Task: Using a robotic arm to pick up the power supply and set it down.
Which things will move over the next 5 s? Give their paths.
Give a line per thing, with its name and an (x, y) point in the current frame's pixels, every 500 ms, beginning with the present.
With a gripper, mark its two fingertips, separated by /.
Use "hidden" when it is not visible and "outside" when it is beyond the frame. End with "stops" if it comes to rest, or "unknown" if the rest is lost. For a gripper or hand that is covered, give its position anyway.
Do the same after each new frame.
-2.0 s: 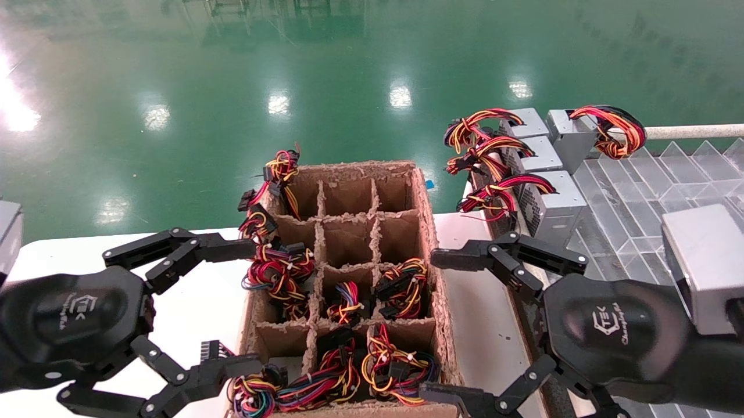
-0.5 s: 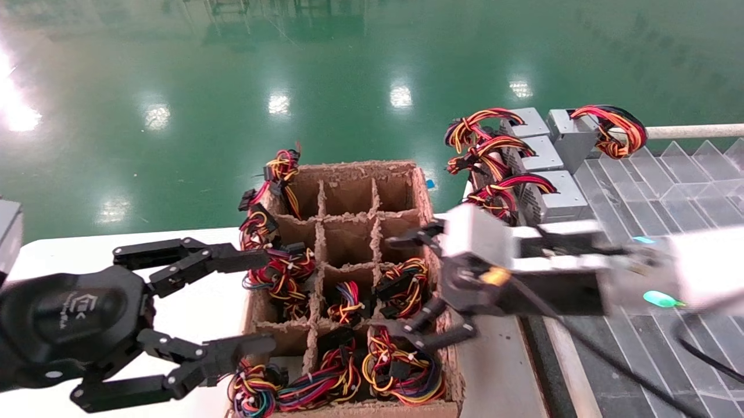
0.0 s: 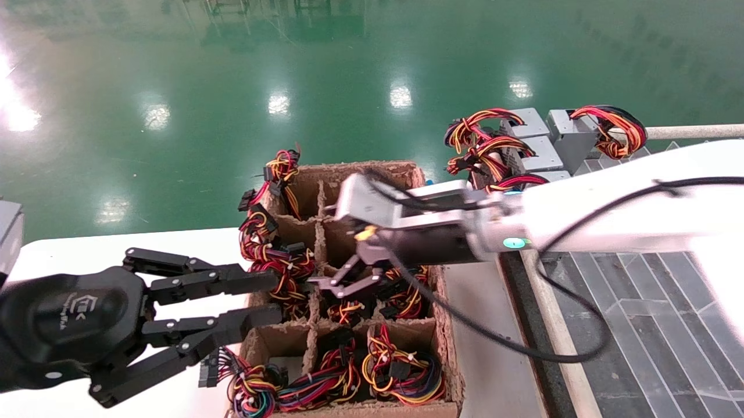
gray power supply with colored cables: (285, 246) (285, 246) (285, 246) (285, 246) (290, 238) (292, 216) (309, 159) (375, 114) (474, 126) (574, 122) (620, 134)
robot's left gripper: (237, 336)/(235, 297) (239, 320)/(238, 310) stops
robot's right gripper: (314, 280)/(327, 223) (289, 272)/(301, 219) (288, 268)/(297, 226) (287, 262)/(291, 243) (279, 244)/(281, 238) (272, 159)/(274, 154) (288, 33)/(290, 26) outside outside outside outside

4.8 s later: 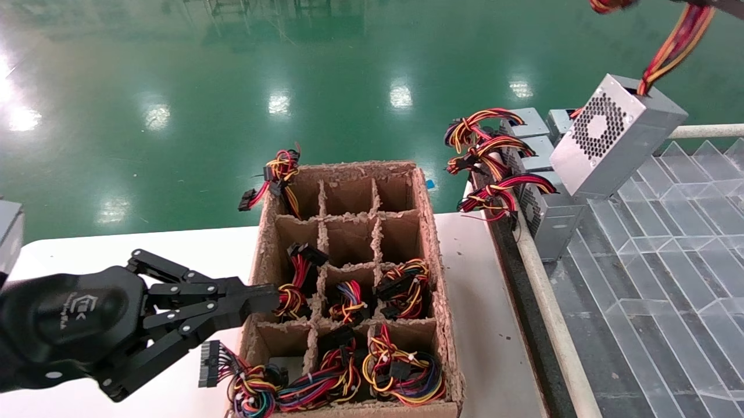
gray power supply with colored cables: (620, 130) (620, 141) (621, 152) (606, 159) (586, 161) (583, 161) stops
robot's right gripper: outside (680, 39)/(683, 33) (663, 66)/(666, 61) (641, 72)/(644, 68) (591, 71)/(594, 67) (556, 91)/(558, 88) (549, 97)/(554, 91) (534, 128)/(546, 109) (501, 85)/(529, 42) (466, 116)/(498, 62) (436, 198)/(462, 143)

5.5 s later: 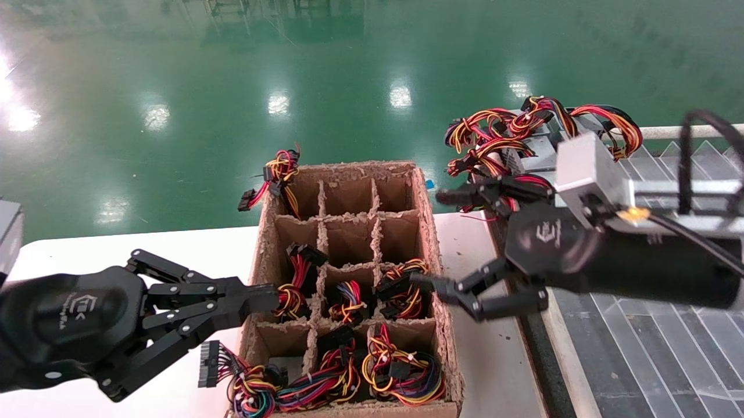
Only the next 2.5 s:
robot's left gripper: (239, 318)/(239, 313) (239, 318)/(239, 313) (239, 317)/(239, 313) (239, 317)/(239, 312) (239, 325)/(237, 305) (234, 345)/(231, 290)
robot's right gripper: (421, 272)/(440, 205) (426, 349)/(437, 257) (443, 394)/(446, 281) (439, 387)/(444, 277) stops

